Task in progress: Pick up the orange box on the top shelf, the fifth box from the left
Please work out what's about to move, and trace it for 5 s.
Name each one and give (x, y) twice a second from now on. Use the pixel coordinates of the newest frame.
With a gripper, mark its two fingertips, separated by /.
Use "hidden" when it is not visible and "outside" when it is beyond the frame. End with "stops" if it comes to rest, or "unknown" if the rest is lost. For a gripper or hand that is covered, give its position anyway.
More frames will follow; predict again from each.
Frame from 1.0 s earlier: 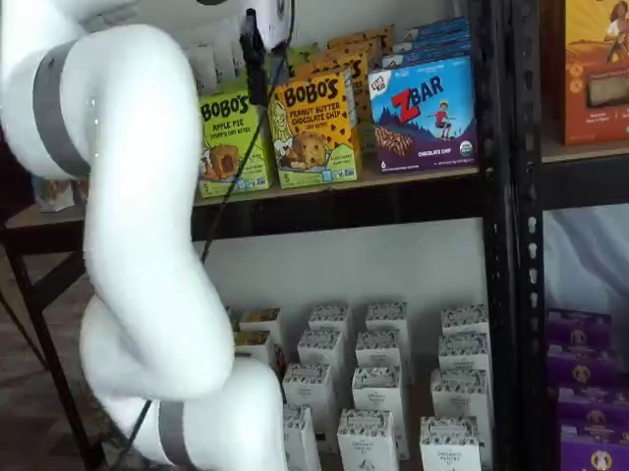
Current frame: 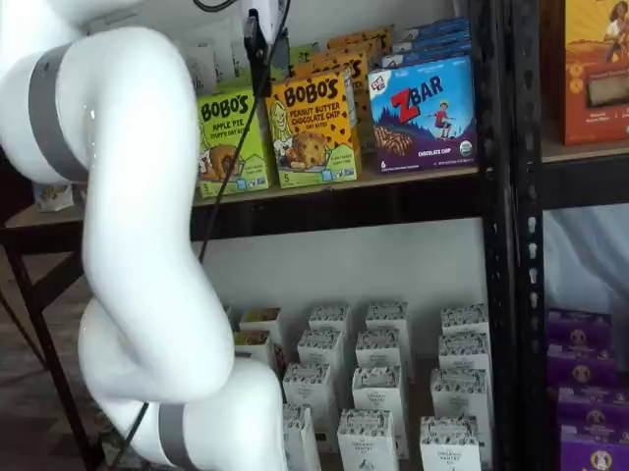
gripper: (264, 92)/(280, 66) (286, 82)/(300, 56) (298, 79)/(310, 55) (310, 89)/(321, 64) (316, 106)/(326, 81) (316, 118)/(326, 93) (319, 116)/(328, 93) (320, 114)/(327, 96) (322, 112)/(328, 98) (322, 112)/(328, 98) (321, 111)/(325, 102)

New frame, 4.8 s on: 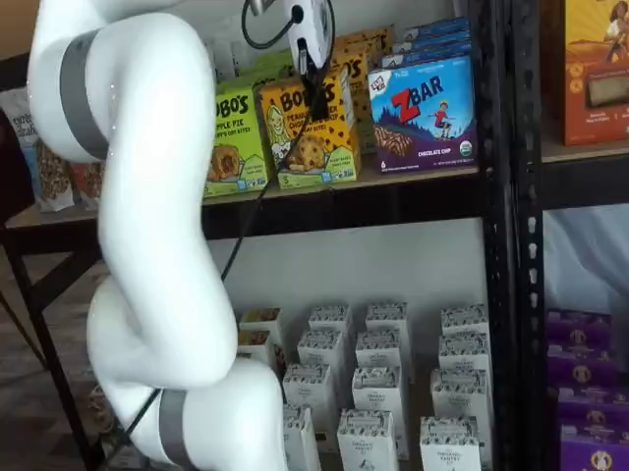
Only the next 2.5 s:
orange Bobo's peanut butter chocolate chip box: (311, 128) (309, 128) (307, 128) (291, 122) (278, 127) (267, 134)
gripper: (321, 112)/(326, 101) (322, 110)/(324, 105) (319, 109)/(321, 104) (303, 99)/(305, 95) (289, 106)/(293, 101) (280, 119)/(284, 113)

